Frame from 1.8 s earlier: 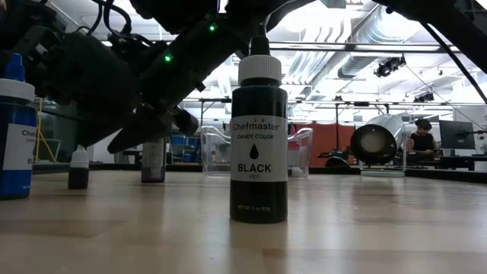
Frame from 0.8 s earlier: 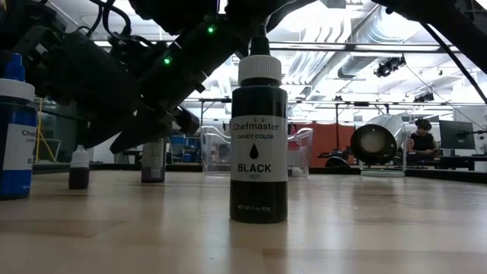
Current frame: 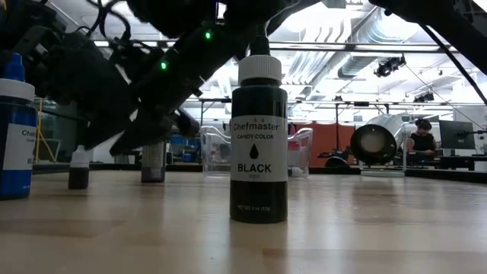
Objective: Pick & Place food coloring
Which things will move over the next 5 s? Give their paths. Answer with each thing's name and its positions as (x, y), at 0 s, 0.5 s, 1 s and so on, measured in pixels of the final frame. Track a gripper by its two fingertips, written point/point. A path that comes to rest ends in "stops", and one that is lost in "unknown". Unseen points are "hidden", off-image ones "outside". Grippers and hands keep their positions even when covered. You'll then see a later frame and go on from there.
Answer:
small red dropper bottle with white cap: (79, 168) (70, 168) (70, 168) (70, 168) (63, 168) stops
right gripper: (84, 148)/(111, 154) (78, 152)/(107, 157) (78, 152)/(107, 157) (79, 155)/(107, 158) (76, 158)/(103, 161) (72, 160)/(100, 162) (63, 161)/(92, 164) (54, 164)/(81, 168) (57, 159)/(77, 163) (60, 157)/(75, 159) (46, 162)/(67, 162)

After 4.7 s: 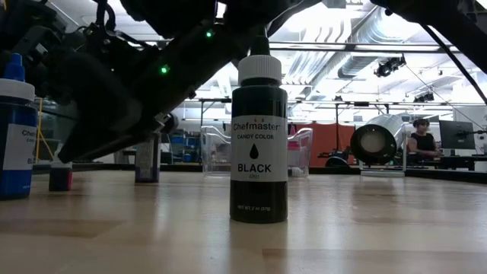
small red dropper bottle with white cap: (61, 168) (61, 168) (62, 168) (84, 145) (106, 121) (149, 103) (207, 89) hidden hidden hidden hidden
right gripper: (59, 159)/(75, 160) (43, 163)/(64, 163) (52, 166)/(65, 165) (75, 141)/(88, 141) (99, 116)/(111, 118) (144, 97)/(154, 100) (203, 82)/(211, 86) (245, 103)/(253, 105) (266, 127)/(273, 129) (266, 136)/(275, 138) (265, 144)/(276, 147)

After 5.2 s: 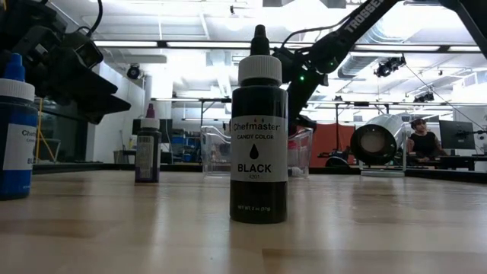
right gripper: (265, 148)/(277, 151) (265, 117)/(279, 120) (259, 86)/(275, 89) (250, 67)/(269, 71) (226, 77)/(247, 84) (186, 40)/(202, 59) (253, 28)/(255, 45) (349, 29)/(333, 62) (304, 42)/(300, 73) (258, 56)/(267, 84) (237, 63)/(255, 90)

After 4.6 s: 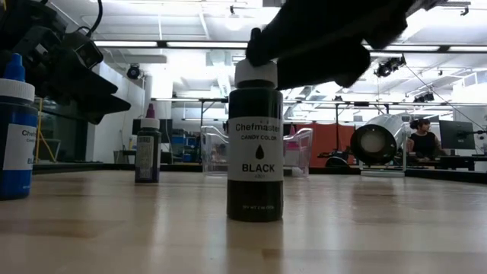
black Chefmaster food coloring bottle: (255, 131) (255, 131) (255, 131) (254, 130) (256, 130) (253, 55) (240, 31) (229, 44) (229, 103) (240, 123) (246, 134)
right gripper: (249, 59)/(260, 87) (234, 65)/(253, 91) (234, 68)/(252, 86) (229, 61)/(250, 81) (231, 61)/(251, 81) (237, 0)/(255, 17) outside outside (224, 86)/(235, 86) (236, 107)/(247, 107) (241, 119)/(253, 119)

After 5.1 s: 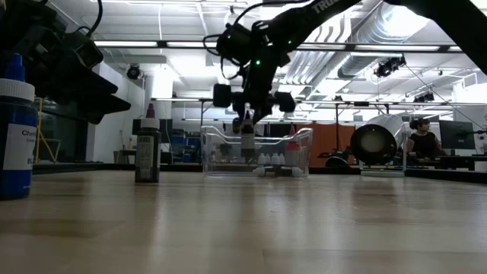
black Chefmaster food coloring bottle: (247, 135) (234, 146) (232, 150) stops
right gripper: (242, 121)/(253, 122) (228, 132)/(240, 132) (225, 132)/(241, 132) (224, 113)/(240, 113) (213, 84)/(229, 88) (215, 74)/(229, 84) (227, 93)/(240, 103) (193, 108)/(210, 115) (147, 118)/(168, 123) (141, 126)/(161, 129) (140, 127)/(157, 130)

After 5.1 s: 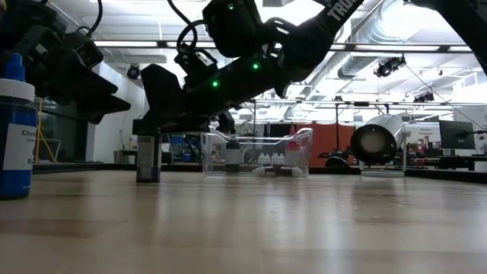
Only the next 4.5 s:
purple food coloring bottle: (149, 145) (149, 145) (149, 145) (149, 145) (151, 134) (155, 119) (169, 107) (188, 96) (201, 82) (212, 67)
right gripper: (140, 127)/(157, 129) (138, 121)/(157, 124) (140, 125)/(157, 127) (141, 127)/(156, 129) (142, 115)/(158, 117) (145, 98)/(163, 102) (159, 85)/(177, 90) (179, 73)/(196, 78) (194, 60)/(209, 65) (207, 47)/(221, 51)

